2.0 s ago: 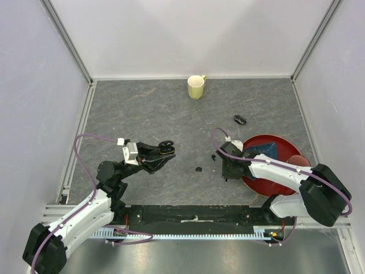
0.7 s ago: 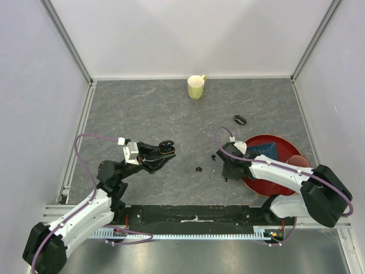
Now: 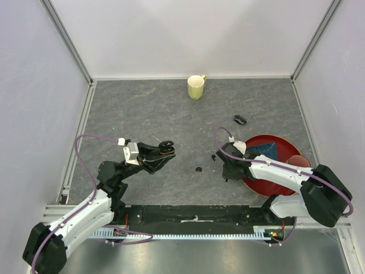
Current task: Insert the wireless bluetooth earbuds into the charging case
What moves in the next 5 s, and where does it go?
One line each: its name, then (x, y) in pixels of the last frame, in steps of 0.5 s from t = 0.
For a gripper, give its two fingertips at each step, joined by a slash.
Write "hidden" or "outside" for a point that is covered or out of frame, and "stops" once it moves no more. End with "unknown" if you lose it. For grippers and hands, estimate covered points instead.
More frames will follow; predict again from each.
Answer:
black earbud: (226, 179) (226, 178) (224, 173) (219, 153) (206, 138) (188, 142) (172, 145) (170, 147) stops
robot's right gripper: (225, 176)/(228, 177) (225, 176)/(227, 176) (224, 169)/(226, 169) (221, 149)/(223, 149) (207, 133)/(209, 132) (180, 137)/(183, 135) (173, 142)/(175, 139) (171, 144)/(173, 142) (172, 144)/(174, 142) (173, 143)/(175, 141) (172, 147)/(174, 144)

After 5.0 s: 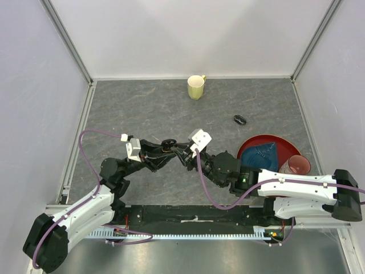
black charging case with gold trim: (169, 146) (167, 146) (165, 146) (163, 146) stops
robot's right gripper: (172, 147)/(174, 144) (165, 153)/(180, 139) (192, 121)/(213, 117) (208, 129)/(227, 134) (206, 144)/(223, 145) (208, 153)/(219, 153) (207, 152)/(217, 151) (206, 153)/(218, 152) (205, 146)/(223, 145) (208, 154)/(219, 153) (210, 156)/(219, 155)

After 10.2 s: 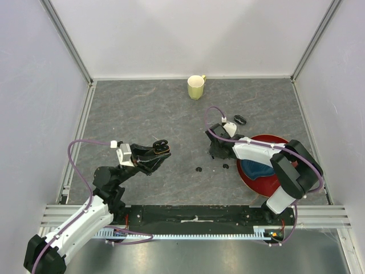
black earbud: (213, 156) (213, 156) (213, 156) (213, 157) (213, 157) hidden (199, 140) (189, 133) (166, 143) (162, 145) (160, 147)
robot's right gripper: (211, 152)/(217, 154) (212, 152)/(218, 154) (213, 153)/(218, 154) (212, 154)/(217, 154) (213, 154)/(216, 154) (212, 155)/(214, 155) (199, 137)/(201, 137) (190, 127)/(192, 127) (168, 139)/(170, 138) (164, 142)/(166, 141) (161, 142)/(163, 141)

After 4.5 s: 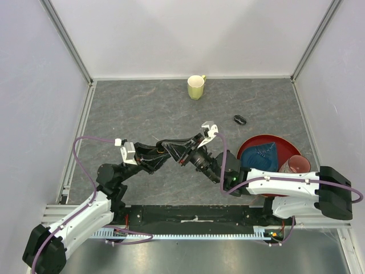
black charging case with gold trim: (164, 147) (164, 147) (164, 146) (164, 146) (162, 143) stops
robot's left gripper: (171, 148)/(173, 152) (171, 147)/(173, 152) (171, 147)/(173, 151) (171, 146)/(173, 150) (169, 143)/(171, 147) (168, 141)/(170, 145) stops
robot's right gripper: (164, 142)/(165, 141) (161, 142)/(163, 141) (160, 142)/(161, 141) (159, 143)/(161, 142) (159, 140)/(161, 139) (156, 138)/(158, 137) (156, 138)/(159, 137) (156, 139)/(158, 138) (156, 141)/(161, 139) (154, 143)/(168, 135) (167, 133)/(186, 123)

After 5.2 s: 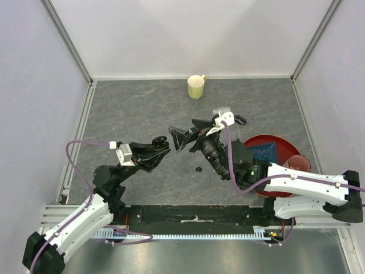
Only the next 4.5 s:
black charging case with gold trim: (161, 143) (164, 146) (168, 149) (171, 150) (174, 144) (180, 139) stops
black earbud: (164, 145) (167, 148) (171, 151) (174, 152) hidden hidden hidden hidden hidden hidden
black earbud: (158, 147) (161, 149) (164, 152) (167, 152) hidden hidden hidden hidden hidden hidden
robot's left gripper: (167, 143)/(170, 148) (170, 146)/(172, 151) (174, 151)/(175, 156) (176, 152)/(178, 157) (177, 149)/(179, 154) (183, 136)/(185, 137) (189, 146)/(191, 144) (184, 146)/(186, 144) (182, 147)/(187, 143) (176, 150)/(183, 146)
robot's right gripper: (171, 126)/(191, 119) (183, 122)/(200, 119) (177, 130)/(192, 126) (170, 138)/(184, 135) (172, 142)/(185, 137) (201, 124)/(218, 127) (208, 129)/(227, 132) stops

